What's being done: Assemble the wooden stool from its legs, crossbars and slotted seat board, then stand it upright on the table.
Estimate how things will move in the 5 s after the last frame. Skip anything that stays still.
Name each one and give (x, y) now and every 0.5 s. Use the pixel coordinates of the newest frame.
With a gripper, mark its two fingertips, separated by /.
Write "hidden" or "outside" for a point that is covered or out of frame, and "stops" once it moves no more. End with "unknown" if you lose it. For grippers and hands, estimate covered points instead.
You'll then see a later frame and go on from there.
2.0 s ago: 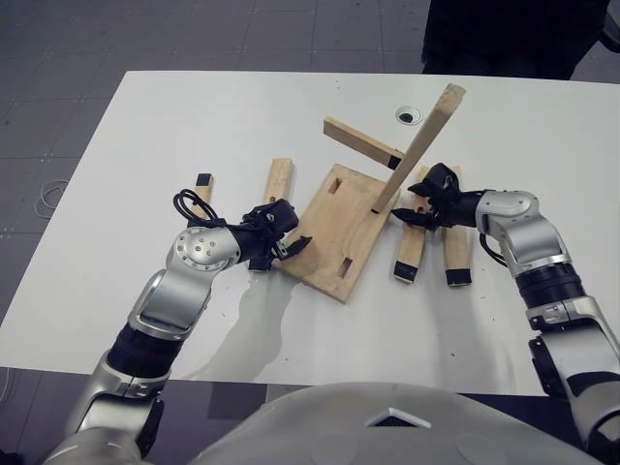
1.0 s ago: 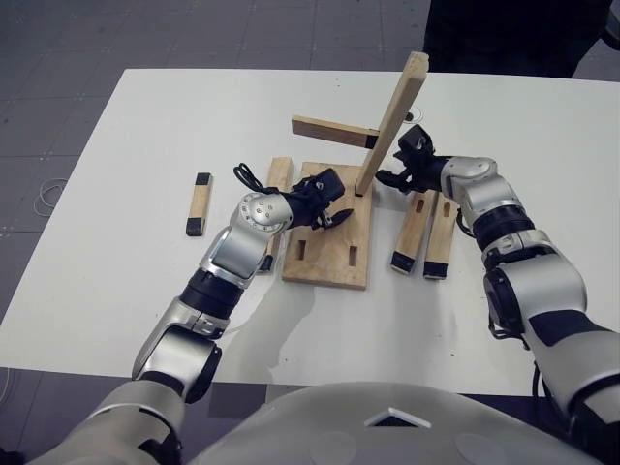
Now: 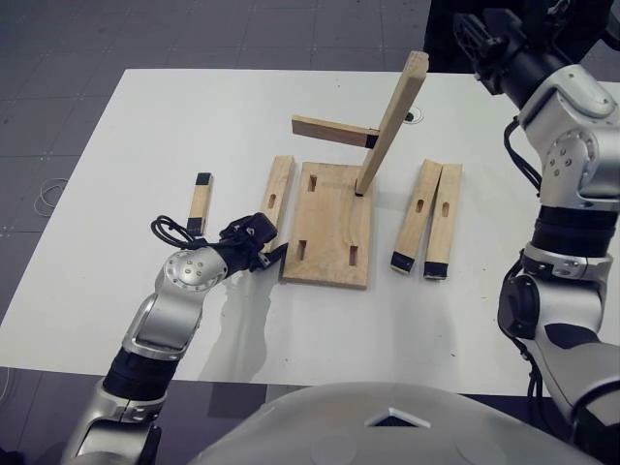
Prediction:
slotted wooden seat board: (330, 224) (342, 223) (350, 222) stops
wooden leg with black tip: (272, 211) (278, 209) stops
wooden leg with black tip: (443, 221) (443, 221) (443, 221) (443, 221) (443, 221) (443, 221) (444, 221) (449, 218) (457, 214) (461, 212) (465, 210)
left gripper: (288, 243)/(265, 227) (300, 240)/(278, 222) (308, 236)/(286, 220) (309, 237)/(287, 220) (311, 242)/(290, 224) (300, 228)/(277, 210) (290, 213)/(265, 197) (289, 207)/(263, 192) (294, 206)/(267, 192) stops
right gripper: (455, 15)/(484, 12) (424, 6)/(451, 4) (390, 0)/(417, 0) outside (364, 0)/(387, 0) (407, 65)/(432, 62) (451, 129)/(478, 123) (466, 180)/(496, 170) (464, 221)/(497, 206) (463, 236)/(497, 222) (464, 244)/(498, 232)

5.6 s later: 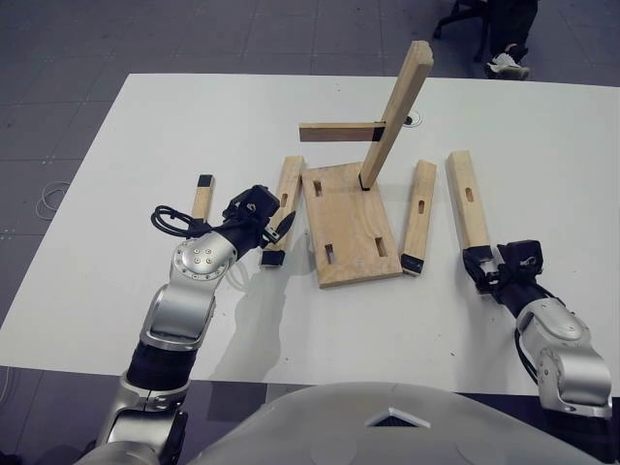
wooden leg with black tip: (470, 207) (481, 204) (503, 155) (493, 11) (379, 26) (317, 62) (294, 76) (289, 76) (278, 75) (246, 91) (252, 102)
left gripper: (295, 211)/(270, 197) (294, 209)/(269, 195) (286, 198)/(258, 182) (284, 134)/(254, 118) (323, 71)/(299, 72) (342, 60)/(321, 78) (355, 76)/(335, 85) (346, 70)/(332, 80) (338, 69)/(325, 79) (312, 133)/(295, 118) (319, 157)/(300, 141)
right gripper: (464, 254)/(498, 245) (474, 243)/(505, 238) (493, 187)/(527, 187) (485, 50)/(526, 51) (410, 89)/(438, 75) (383, 149)/(400, 126) (368, 162)/(383, 140) (359, 159)/(376, 139) (360, 154)/(363, 126) (376, 204)/(391, 178) (382, 250)/(390, 232)

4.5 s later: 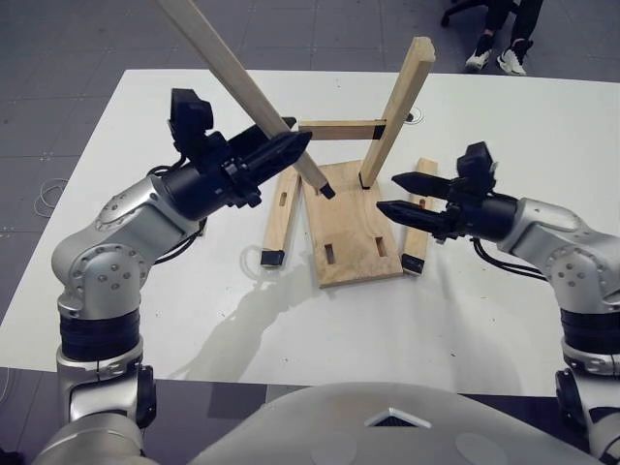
slotted wooden seat board: (352, 223) (352, 223) (352, 223) (352, 223) (352, 223) (352, 223) (360, 224) (382, 228) (389, 223) (389, 223) (385, 226)
wooden leg with black tip: (397, 112) (397, 112) (397, 112) (397, 112) (397, 112) (397, 112) (401, 112) (411, 111) (410, 104) stops
short wooden crossbar: (342, 131) (342, 131) (342, 131) (342, 131) (342, 131) (342, 131) (348, 133) (362, 139) (366, 138) (366, 138) (360, 140)
wooden leg with black tip: (418, 217) (418, 217) (418, 216) (418, 214) (417, 213) (417, 213) (419, 212) (426, 210) (433, 201) (433, 201) (429, 206)
wooden leg with black tip: (246, 91) (252, 102) (245, 103) (247, 108) (244, 109) (242, 107) (247, 113) (261, 128) (266, 127) (260, 116) (264, 129)
left gripper: (312, 133)/(295, 118) (319, 157)/(300, 141) (307, 161)/(287, 142) (305, 164)/(286, 145) (306, 164)/(286, 146) (304, 161)/(285, 144) (309, 162)/(289, 146) (322, 164)/(300, 151) (328, 160)/(307, 145) (323, 144)/(300, 133) (323, 159)/(302, 146)
right gripper: (376, 204)/(391, 178) (382, 250)/(390, 232) (387, 245)/(395, 228) (399, 248)/(406, 229) (377, 231)/(387, 212) (375, 248)/(382, 229) (391, 248)/(398, 229) (415, 237)/(420, 222) (424, 223)/(429, 201) (420, 188)/(429, 171) (414, 193)/(422, 175)

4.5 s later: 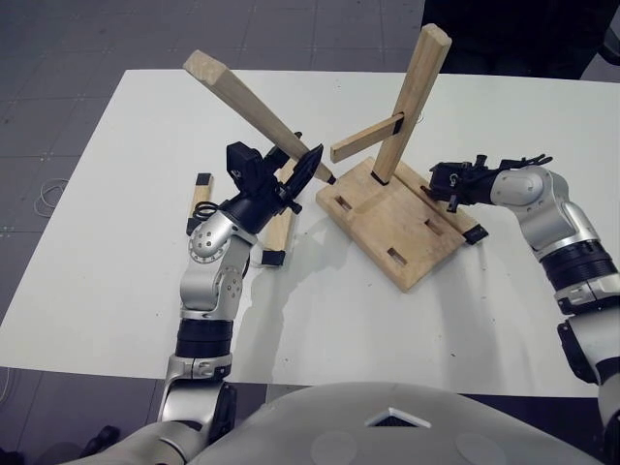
slotted wooden seat board: (389, 223) (385, 226) (381, 229) (381, 229) (381, 229) (381, 229) (382, 228) (382, 229) (382, 233) (383, 238) (380, 239)
wooden leg with black tip: (410, 104) (407, 107) (404, 109) (404, 109) (404, 109) (404, 109) (404, 109) (404, 110) (407, 115) (410, 120) (410, 123)
short wooden crossbar: (366, 138) (360, 140) (356, 142) (356, 142) (356, 142) (356, 142) (356, 142) (357, 142) (359, 146) (360, 151) (360, 154)
wooden leg with black tip: (260, 116) (264, 129) (268, 140) (274, 142) (279, 144) (284, 147) (288, 151) (297, 148) (303, 147) (302, 151) (308, 150)
left gripper: (323, 144)/(300, 133) (323, 159)/(302, 146) (324, 171)/(304, 156) (327, 173)/(308, 158) (329, 175)/(312, 160) (332, 178)/(316, 162) (337, 183)/(321, 166) (340, 185)/(326, 167) (342, 188)/(329, 169) (342, 193)/(330, 174) (343, 195)/(332, 175)
right gripper: (420, 188)/(429, 171) (414, 193)/(422, 175) (408, 196)/(414, 178) (402, 190)/(408, 169) (395, 183)/(402, 161) (389, 178)/(397, 154) (389, 178)/(397, 154) (389, 178)/(397, 154) (389, 180)/(398, 156) (389, 184)/(398, 160) (389, 186)/(397, 162)

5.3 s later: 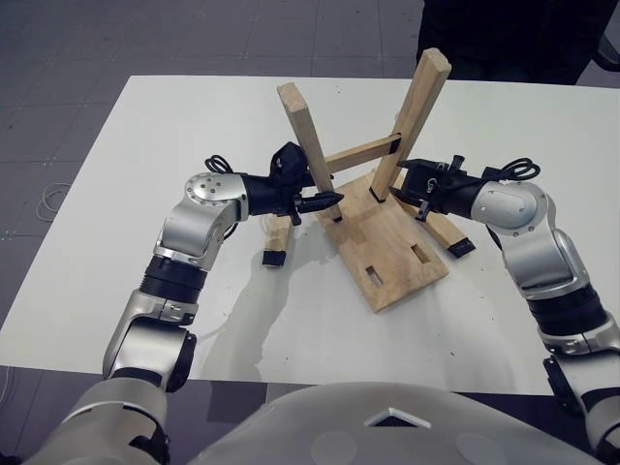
left gripper: (344, 196)/(333, 176) (348, 198)/(334, 178) (349, 199)/(335, 179) (346, 200)/(333, 180) (344, 200)/(332, 181) (344, 200)/(333, 180) (347, 198)/(334, 180) (345, 210)/(327, 187) (329, 227)/(309, 198) (324, 234)/(304, 208) (314, 209)/(288, 186)
right gripper: (388, 188)/(397, 164) (412, 120)/(432, 97) (424, 88)/(449, 65) (418, 108)/(439, 86) (411, 128)/(430, 107) (429, 124)/(449, 107) (442, 114)/(463, 99) (444, 112)/(466, 98) (444, 142)/(463, 127) (434, 203)/(445, 189) (423, 232)/(429, 219)

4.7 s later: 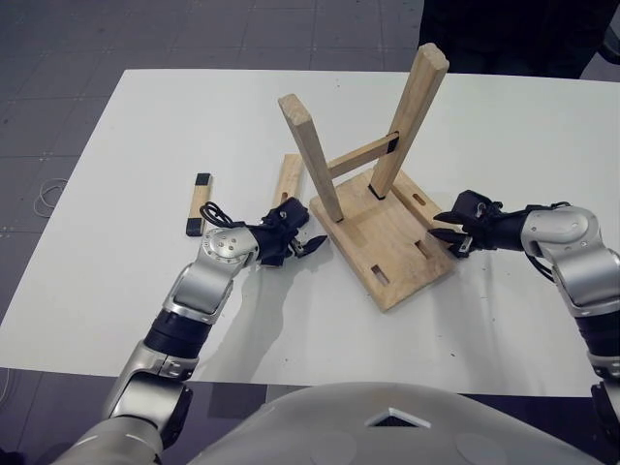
slotted wooden seat board: (384, 238) (376, 232) (368, 227) (368, 227) (368, 227) (368, 227) (368, 227) (367, 227) (358, 220) stops
wooden leg with black tip: (410, 120) (426, 124) (443, 127) (443, 127) (443, 127) (443, 127) (443, 127) (443, 127) (426, 115) (422, 112) (422, 112)
short wooden crossbar: (361, 156) (374, 147) (387, 138) (387, 138) (387, 138) (387, 138) (387, 138) (387, 138) (373, 126) stops
wooden leg with black tip: (312, 156) (325, 134) (338, 112) (338, 112) (338, 112) (338, 112) (338, 112) (338, 112) (326, 105) stops
left gripper: (327, 235)/(306, 211) (305, 192)/(277, 170) (282, 148)/(247, 129) (334, 63)/(296, 55) (370, 0)/(329, 0) (367, 0)/(327, 0) (377, 0)/(338, 0) (387, 0)/(349, 0) (379, 0)/(341, 0) outside (292, 150)/(257, 125)
right gripper: (427, 231)/(433, 217) (419, 233)/(426, 220) (412, 235)/(418, 223) (410, 229)/(417, 216) (409, 227)/(416, 214) (408, 229)/(415, 217) (408, 230)/(415, 218) (407, 234)/(415, 221) (408, 234)/(415, 222) (407, 229)/(416, 217) (424, 176)/(435, 166)

